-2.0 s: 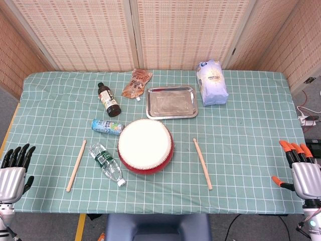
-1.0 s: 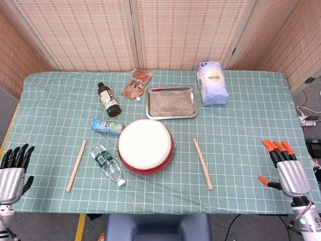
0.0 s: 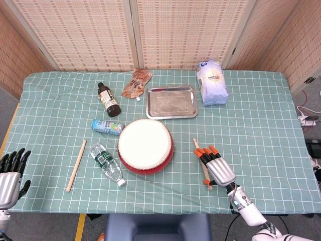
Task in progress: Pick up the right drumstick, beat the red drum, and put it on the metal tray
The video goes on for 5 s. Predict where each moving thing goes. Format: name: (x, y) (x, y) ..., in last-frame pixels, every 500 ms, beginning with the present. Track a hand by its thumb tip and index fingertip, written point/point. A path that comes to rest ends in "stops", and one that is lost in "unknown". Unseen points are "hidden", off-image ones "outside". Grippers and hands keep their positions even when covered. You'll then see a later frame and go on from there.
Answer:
wooden drumstick: (203, 164) (205, 162) (210, 159) (212, 157) (212, 157) (211, 158) (208, 163) stops
right robot hand: (204, 181)/(195, 151) (209, 177)/(201, 148) (219, 169)/(214, 140) (221, 158)/(218, 133) (210, 152)/(202, 136) (206, 155)/(196, 140) (201, 165)/(191, 148) (202, 172)/(195, 148) (199, 167)/(196, 151) (200, 166)/(196, 156) (199, 166)/(196, 158)

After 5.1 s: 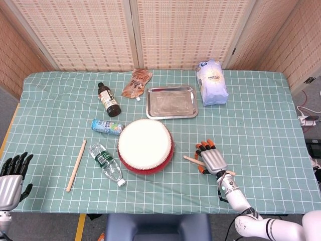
wooden drumstick: (209, 165) (210, 162) (210, 152) (209, 142) (211, 139) (210, 141) (216, 147) (211, 150) (209, 152) (207, 153) (204, 152)
right robot hand: (199, 166)/(196, 159) (200, 163)/(199, 158) (203, 154)/(203, 149) (208, 142)/(209, 136) (213, 137)/(210, 131) (212, 139)/(207, 132) (210, 147)/(204, 138) (198, 162)/(195, 151) (194, 167)/(199, 160) (191, 167)/(204, 162) (191, 161)/(204, 161)

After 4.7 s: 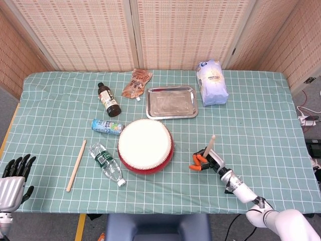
wooden drumstick: (207, 153) (202, 152) (197, 154) (197, 136) (188, 129) (182, 127) (178, 126) (174, 125) (173, 124) (175, 129) (176, 130)
right robot hand: (190, 167)/(206, 161) (192, 157)/(203, 161) (195, 157)/(205, 159) (198, 139)/(207, 141) (190, 132)/(197, 134) (184, 129)/(191, 131) (181, 128)/(188, 130) (176, 127)/(184, 129) (175, 127)/(183, 129) (177, 131)/(184, 132) (177, 132)/(185, 133)

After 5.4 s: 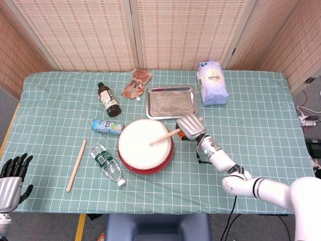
wooden drumstick: (177, 131) (176, 128) (175, 127) (176, 127) (177, 128) (177, 129) (176, 127) (176, 128) (175, 125) (175, 127) (177, 122)
right robot hand: (178, 133)/(185, 135) (178, 130)/(185, 131) (177, 129)/(184, 131) (178, 129)/(185, 131) (179, 130)/(185, 132) (179, 130)/(185, 132) (177, 129)/(185, 131) (177, 130)/(184, 131) (177, 127)/(185, 128) (176, 128)/(184, 130) (177, 125)/(185, 125)

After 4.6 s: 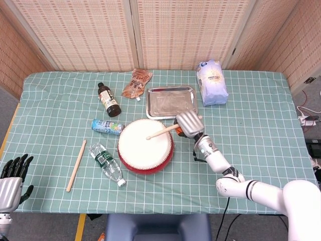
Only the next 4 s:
wooden drumstick: (175, 128) (177, 120) (186, 106) (183, 106) (181, 109) stops
left robot hand: (32, 186)/(33, 157) (32, 186)/(32, 157) (29, 188)/(29, 159) (26, 190)/(25, 161) (24, 190)/(24, 161) (24, 190)/(23, 160) (25, 187)/(24, 157) (28, 182)/(28, 152) (32, 179)/(32, 150)
right robot hand: (176, 129)/(184, 131) (178, 124)/(186, 124) (187, 110)/(194, 111) (185, 109)/(191, 111) (181, 113)/(183, 97) (177, 114)/(176, 86) (178, 115)/(175, 90) (207, 135)/(205, 112) (254, 165)/(257, 134)

